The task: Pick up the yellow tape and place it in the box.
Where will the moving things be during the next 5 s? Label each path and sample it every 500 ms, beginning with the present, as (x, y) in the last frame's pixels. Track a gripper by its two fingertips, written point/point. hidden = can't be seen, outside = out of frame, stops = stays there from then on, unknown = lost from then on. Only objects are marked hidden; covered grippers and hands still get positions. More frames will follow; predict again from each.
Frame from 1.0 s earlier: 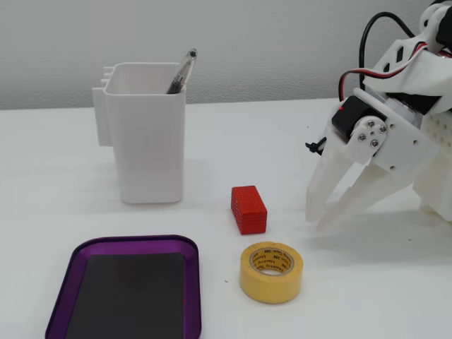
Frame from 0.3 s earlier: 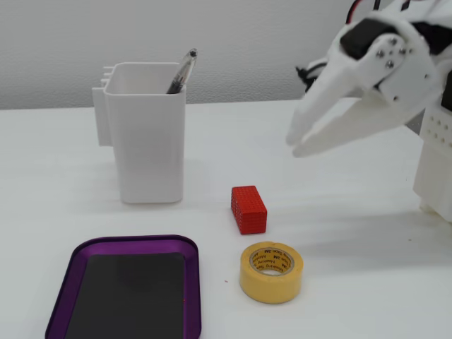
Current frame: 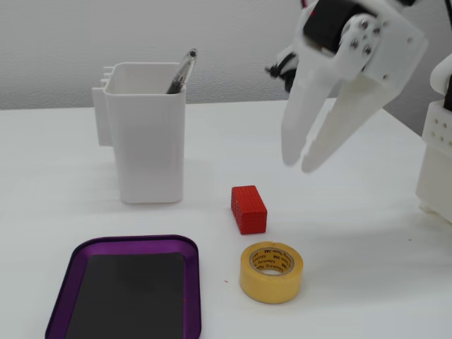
yellow tape roll: (271, 272) (271, 272) (271, 272) (275, 273) (297, 261) (187, 216) (123, 275) (132, 308) (132, 315) stops
gripper: (306, 142)/(302, 141) (312, 190)/(293, 195) (313, 215)/(295, 221) (303, 211)/(289, 216) (314, 214)/(313, 214) (228, 179)/(228, 179) (175, 231)/(174, 231) (177, 251)/(176, 251) (196, 251)/(179, 256) (234, 68)/(213, 53) (355, 81)/(344, 64)

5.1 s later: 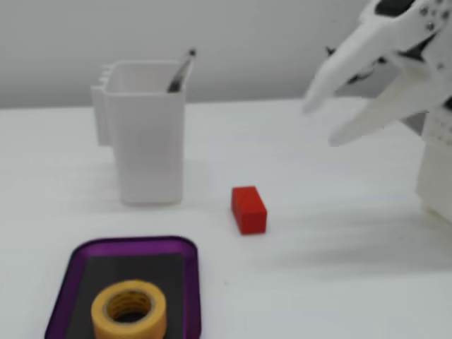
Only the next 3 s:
gripper: (342, 108)/(331, 93) (324, 176)/(310, 167) (331, 199)/(330, 198) stops

